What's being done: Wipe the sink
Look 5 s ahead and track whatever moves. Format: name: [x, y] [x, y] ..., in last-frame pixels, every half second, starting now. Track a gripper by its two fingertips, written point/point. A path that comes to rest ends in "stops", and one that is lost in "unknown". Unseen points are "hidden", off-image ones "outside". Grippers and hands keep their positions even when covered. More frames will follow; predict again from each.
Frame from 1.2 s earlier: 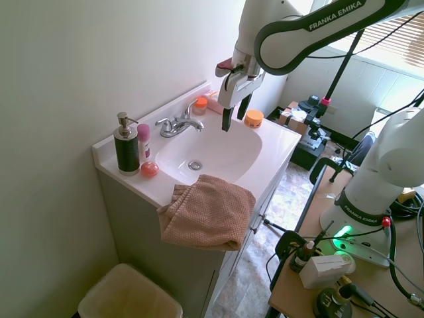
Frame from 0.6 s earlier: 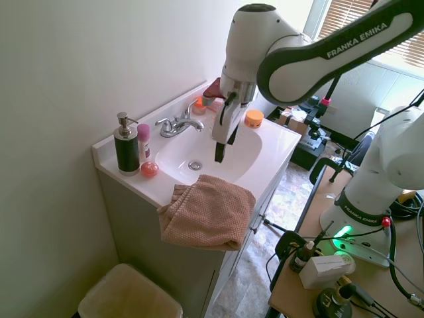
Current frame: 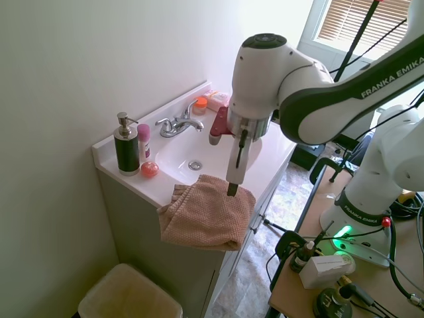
pinkish-brown towel: [207, 214] [207, 214] [207, 214] [207, 214] [207, 214] [207, 215] [204, 207] [201, 190] [213, 177] [222, 170] [229, 161]
gripper: [239, 173]/[233, 197] [236, 186]/[232, 212] [222, 188]/[217, 215] [222, 194]/[216, 220] [221, 195]/[216, 221] [220, 201]/[217, 217] [217, 200]/[215, 205] [210, 183]/[208, 187] [221, 177]/[220, 180] [231, 167]/[230, 170] [236, 156]/[235, 159]

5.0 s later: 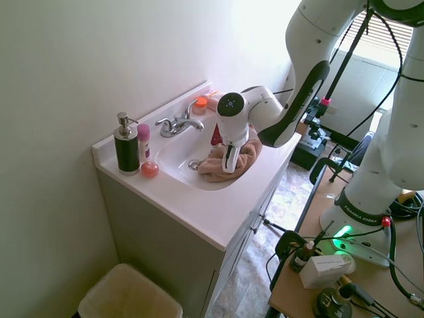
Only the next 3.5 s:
pinkish-brown towel: [229, 161] [222, 157] [213, 159] [203, 170] [201, 174] [202, 176] [203, 178] [209, 198]
gripper: [236, 156]/[235, 159] [227, 152]/[226, 155] [217, 152]/[216, 155] [206, 167]/[205, 170] [206, 172]/[204, 175] [206, 181]/[204, 184] [211, 182]/[209, 184] [222, 193]/[221, 196]

